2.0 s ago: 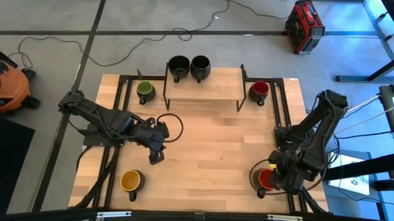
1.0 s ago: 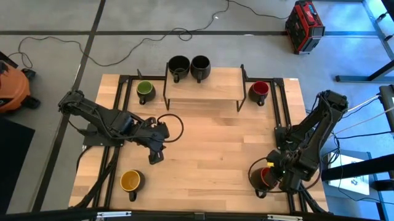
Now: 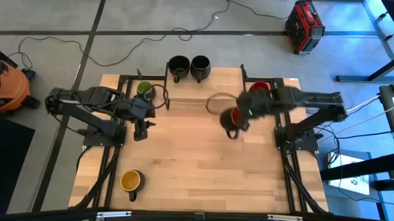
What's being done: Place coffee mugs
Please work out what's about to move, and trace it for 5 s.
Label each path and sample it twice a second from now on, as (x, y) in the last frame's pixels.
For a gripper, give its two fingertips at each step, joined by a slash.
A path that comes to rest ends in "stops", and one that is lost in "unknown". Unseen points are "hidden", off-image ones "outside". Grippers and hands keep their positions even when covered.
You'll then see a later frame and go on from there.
black mug with orange-red interior: (232, 120) (229, 85) (229, 72) (228, 71) stops
robot's left gripper: (156, 118)/(156, 124) (156, 110)/(156, 117) (156, 107)/(157, 113) stops
robot's right gripper: (240, 110)/(240, 109) (237, 71)/(237, 71) (234, 63)/(234, 63) (233, 63)/(234, 62) (230, 62)/(233, 59) (231, 60)/(234, 57) (239, 68)/(241, 64) (256, 75)/(260, 72) (263, 80)/(267, 79) (261, 83)/(268, 80) (263, 85)/(269, 82)

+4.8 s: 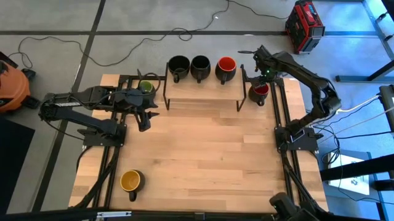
black mug with dark red interior: (259, 93) (259, 93) (259, 93) (259, 93) (260, 93) (254, 89) (249, 86) (244, 82) (235, 91) stops
robot's right gripper: (263, 84)/(269, 81) (262, 91)/(268, 88) (257, 94)/(261, 90) (255, 96)/(259, 92) (257, 98)/(258, 97) (259, 91)/(260, 91) (258, 76)/(258, 76) (242, 88)/(242, 88) (231, 98)/(231, 98) (230, 96)/(230, 96) (229, 96)/(229, 96)

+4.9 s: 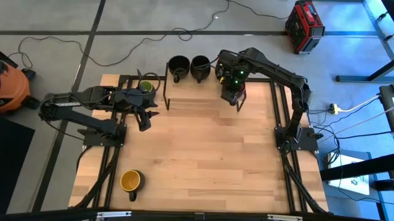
robot's left gripper: (158, 107)/(159, 113) (158, 107)/(159, 113) (158, 107)/(159, 113) (158, 107)/(159, 113) (157, 108)/(159, 114) (152, 132)/(152, 138) (149, 156)/(148, 162) (135, 168)/(135, 175) (162, 144)/(162, 151) (180, 87)/(181, 92) (183, 82)/(183, 82)
robot's right gripper: (229, 96)/(229, 96) (228, 95)/(228, 95) (227, 95)/(229, 91) (226, 87)/(229, 84) (221, 92)/(222, 87) (217, 116)/(217, 110) (228, 139)/(229, 133) (228, 156)/(229, 151) (227, 153)/(228, 148) (224, 140)/(226, 136) (224, 134)/(226, 130)

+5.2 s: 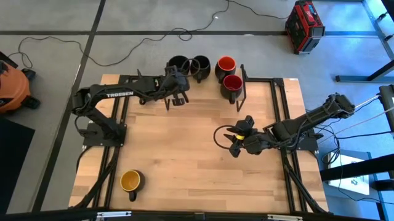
black mug with yellow interior: (132, 183) (132, 183) (132, 183) (132, 183) (132, 183) (132, 183) (132, 183) (132, 183) (135, 179) (143, 168) (152, 153)
robot's left gripper: (183, 82)/(183, 83) (179, 81)/(179, 81) (176, 80)/(176, 80) (173, 80)/(173, 81) (177, 105)/(177, 106) (142, 148)/(141, 156) (132, 164)/(131, 172) (131, 166)/(131, 173) (131, 169)/(131, 174) (135, 169)/(135, 170) (152, 139)/(152, 140)

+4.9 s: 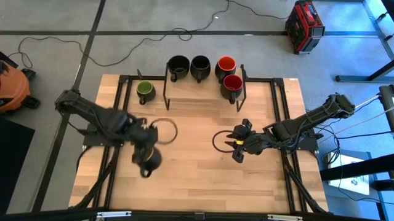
black mug with yellow interior: (148, 160) (166, 125) (178, 108) (189, 96) (194, 89) (195, 88) (196, 88) (201, 89) (207, 94) (209, 95) (207, 90)
robot's left gripper: (148, 146)/(148, 146) (166, 110)/(166, 111) (183, 90)/(183, 90) (185, 83)/(185, 84) (186, 79)/(187, 80) (188, 80)/(188, 80) (188, 79)/(189, 81) (176, 68)/(179, 72) (159, 69)/(162, 74) (156, 76)/(158, 81) (151, 74)/(153, 80)
robot's right gripper: (225, 142)/(226, 137) (222, 131)/(224, 126) (223, 104)/(226, 99) (204, 106)/(207, 97) (201, 103)/(206, 94) (200, 98)/(203, 93) (200, 98)/(201, 96) (204, 101)/(205, 99) (211, 108)/(213, 106) (207, 107)/(208, 106) (205, 99)/(207, 99)

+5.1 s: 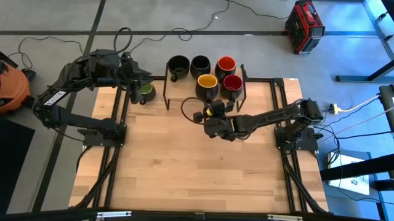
robot's left gripper: (152, 74)/(153, 80) (152, 74)/(153, 80) (152, 74)/(153, 80) (152, 74)/(153, 80) (152, 73)/(154, 79) (152, 73)/(154, 79) (152, 74)/(154, 79) (155, 89)/(156, 94) (144, 90)/(149, 95) (145, 90)/(150, 95) (148, 90)/(151, 94)
robot's right gripper: (204, 98)/(206, 97) (205, 93)/(207, 93) (203, 94)/(204, 93) (202, 95)/(203, 94) (199, 97)/(203, 96) (198, 98)/(205, 96) (202, 98)/(209, 94) (214, 111)/(220, 105) (227, 129)/(231, 122) (235, 131)/(239, 124) (237, 129)/(241, 122)

